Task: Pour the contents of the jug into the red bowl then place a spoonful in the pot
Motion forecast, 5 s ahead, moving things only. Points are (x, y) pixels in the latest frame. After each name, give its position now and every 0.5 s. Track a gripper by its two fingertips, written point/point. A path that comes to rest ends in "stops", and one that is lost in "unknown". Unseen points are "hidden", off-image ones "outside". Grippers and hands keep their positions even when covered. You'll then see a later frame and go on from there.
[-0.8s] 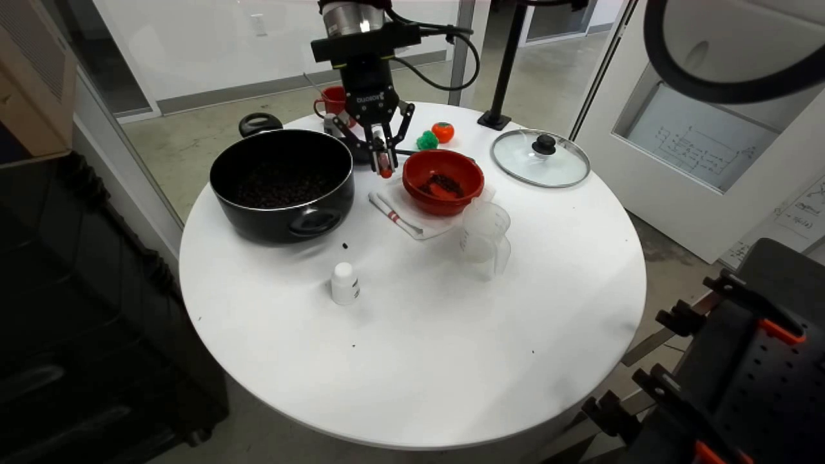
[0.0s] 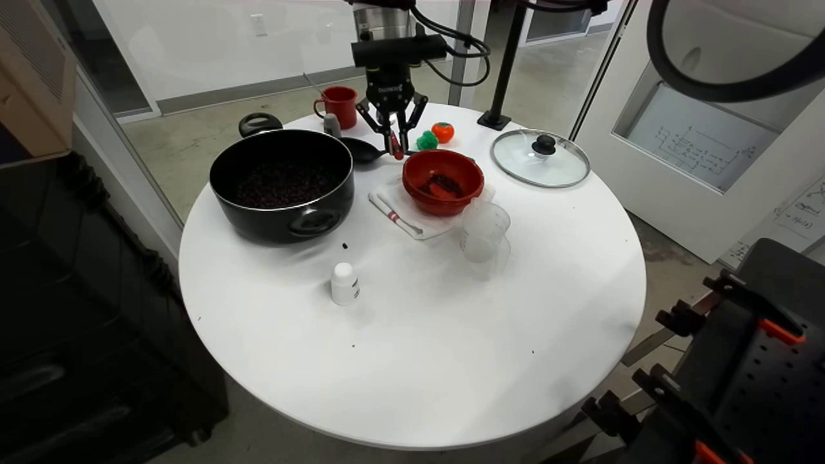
red-handled metal spoon: (389, 130) (383, 129) (377, 127) (373, 124) (379, 126) (382, 134) (384, 149) (393, 170) (400, 178) stops
red bowl: (442, 182) (442, 182) (442, 182) (442, 182) (442, 182) (442, 182) (442, 182) (455, 187) (466, 189) stops
white towel with red stripes: (427, 206) (427, 206) (427, 206) (427, 206) (427, 206) (427, 206) (427, 206) (437, 212) (447, 215) stops
gripper: (405, 154)/(396, 156) (410, 154)/(401, 156) (397, 147)/(388, 149) (391, 141)/(383, 143) (403, 151)/(396, 154) (403, 153)/(396, 156) (405, 170)/(398, 173) (416, 187)/(409, 190) (430, 184)/(405, 196) (424, 161)/(390, 177) (407, 129)/(372, 143)

